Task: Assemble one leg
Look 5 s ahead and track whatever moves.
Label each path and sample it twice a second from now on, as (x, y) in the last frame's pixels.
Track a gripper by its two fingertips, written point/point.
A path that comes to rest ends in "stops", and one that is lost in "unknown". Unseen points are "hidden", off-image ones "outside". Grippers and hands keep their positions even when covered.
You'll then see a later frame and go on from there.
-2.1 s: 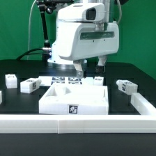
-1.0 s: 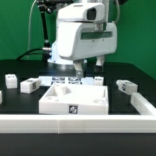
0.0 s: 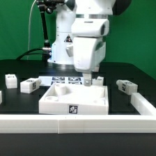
white square tabletop: (76, 99) (76, 99) (76, 99) (77, 99) (82, 100) (88, 102) (91, 102) (99, 104) (107, 106) stops
gripper: (88, 85)/(93, 79) (91, 88)/(97, 81) (87, 91)/(90, 84) (85, 96)/(86, 90) (85, 93)/(85, 92) (86, 93)/(86, 92) (92, 95)/(91, 94) (100, 97)/(100, 96) (106, 98)/(106, 97) (108, 101)/(104, 94) (108, 102)/(103, 94)

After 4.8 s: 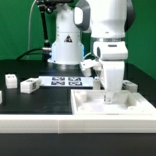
gripper: (108, 102)/(104, 94) (113, 98)/(110, 91) (121, 91)/(119, 84) (119, 90)/(126, 84) (121, 89)/(137, 85) (127, 87)/(145, 83) (124, 87)/(142, 84) (125, 88)/(142, 84) (121, 89)/(137, 86) (122, 89)/(132, 87) (124, 88)/(131, 87)

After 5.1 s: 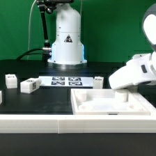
white table leg with tags: (128, 87) (130, 70) (130, 64) (131, 64) (131, 68) (133, 70) (135, 77) (138, 88) (139, 91) (137, 91) (137, 92)
gripper: (124, 88)/(131, 87) (125, 62)/(133, 62) (126, 69)/(135, 68) (125, 62)/(135, 61) (126, 64)/(136, 63) (127, 63)/(138, 63) (130, 72)/(141, 72) (133, 86)/(144, 84) (133, 90)/(144, 89) (129, 90)/(146, 88) (125, 90)/(150, 88)

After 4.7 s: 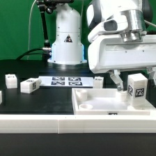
white table leg with tags: (137, 92) (137, 92) (137, 92) (137, 92) (137, 92) (137, 91) (137, 91) (135, 91) (133, 91) stops
gripper: (126, 90)/(149, 88) (124, 88)/(149, 86) (122, 80)/(147, 78) (121, 84)/(147, 80) (123, 84)/(145, 80) (129, 83)/(141, 81) (130, 81)/(143, 81) (132, 80)/(145, 82) (133, 80)/(146, 82) (123, 81)/(153, 82) (122, 83)/(148, 80)

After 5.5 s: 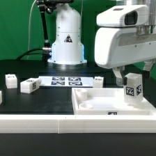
white table leg with tags: (133, 91) (134, 91) (136, 91) (137, 91) (136, 92) stops
gripper: (124, 85)/(143, 79) (128, 84)/(139, 80) (130, 83)/(141, 81) (131, 83)/(144, 83) (130, 82)/(143, 84) (124, 82)/(154, 82) (128, 84)/(153, 80) (127, 87)/(147, 82) (133, 85)/(142, 83) (130, 86)/(143, 85) (129, 85)/(142, 86)

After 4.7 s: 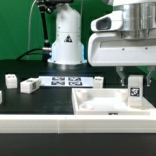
white table leg with tags: (135, 92) (135, 92) (137, 93) (137, 93) (137, 93) (136, 93) (137, 94) (137, 95) (138, 95) stops
gripper: (129, 85)/(143, 85) (129, 85)/(142, 86) (124, 84)/(153, 86) (125, 85)/(153, 83) (129, 87)/(151, 83) (134, 86)/(144, 85) (131, 87)/(144, 86) (131, 87)/(144, 89) (131, 87)/(143, 89) (123, 86)/(153, 88) (125, 85)/(154, 83)

